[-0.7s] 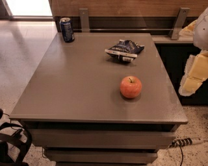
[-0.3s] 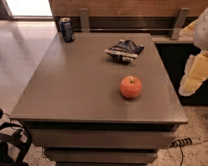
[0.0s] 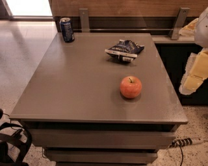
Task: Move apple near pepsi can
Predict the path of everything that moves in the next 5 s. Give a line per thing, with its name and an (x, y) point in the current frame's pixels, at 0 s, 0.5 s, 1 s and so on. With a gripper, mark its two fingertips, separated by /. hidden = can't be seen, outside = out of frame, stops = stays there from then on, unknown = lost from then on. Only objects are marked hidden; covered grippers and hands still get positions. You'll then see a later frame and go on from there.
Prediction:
robot gripper: (184, 91)/(179, 32) (171, 89)/(168, 37) (159, 93)/(160, 43) (149, 98)/(156, 49) (142, 101)/(149, 56) (134, 104)/(142, 62) (126, 106)/(136, 65) (120, 104)/(129, 69) (117, 96)/(124, 74) (117, 95)/(122, 75) (116, 94)/(121, 76)

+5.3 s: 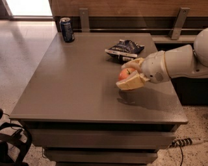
red apple: (129, 79) (129, 56) (125, 32) (121, 26) (118, 19) (113, 16) (106, 21) (101, 26) (98, 31) (92, 35) (89, 37)
robot gripper: (117, 84)/(122, 67) (117, 59)/(122, 44) (112, 34)/(118, 21) (109, 26)/(115, 14) (106, 19)/(112, 8) (101, 16)/(107, 5) (95, 22)/(101, 12) (91, 28)/(97, 18) (88, 32)/(94, 23) (83, 35)/(89, 27) (80, 38)/(86, 30)

